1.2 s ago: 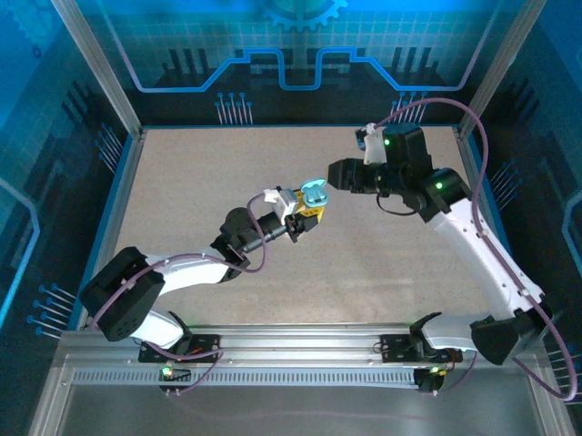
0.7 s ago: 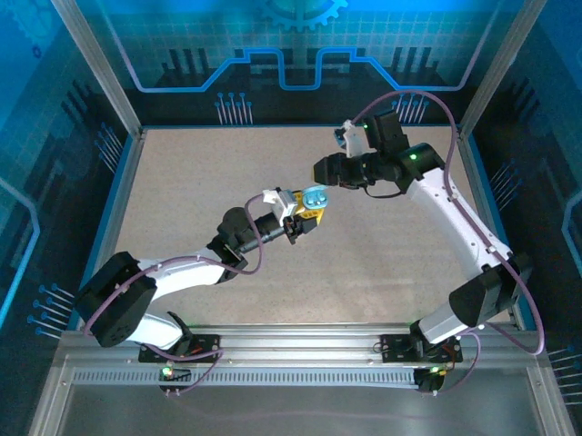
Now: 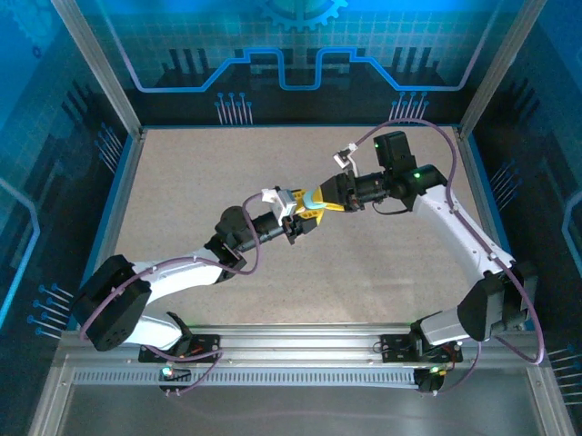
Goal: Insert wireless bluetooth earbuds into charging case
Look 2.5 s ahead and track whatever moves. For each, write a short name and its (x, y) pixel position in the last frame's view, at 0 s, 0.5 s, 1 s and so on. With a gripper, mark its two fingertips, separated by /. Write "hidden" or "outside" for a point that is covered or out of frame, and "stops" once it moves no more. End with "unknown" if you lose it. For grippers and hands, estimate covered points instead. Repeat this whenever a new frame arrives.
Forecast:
light blue charging case: (315, 199) (318, 200) (325, 217) (323, 218) stops
robot's left gripper: (315, 195)/(322, 206) (312, 192)/(325, 213) (281, 199)/(305, 225) (271, 202)/(298, 224) (264, 201)/(292, 221) (193, 195)/(228, 196)
robot's right gripper: (314, 197)/(319, 202) (322, 197)/(325, 200) (329, 214)/(332, 217) (319, 219)/(323, 223) (324, 216)/(335, 223) (376, 186)/(407, 189)

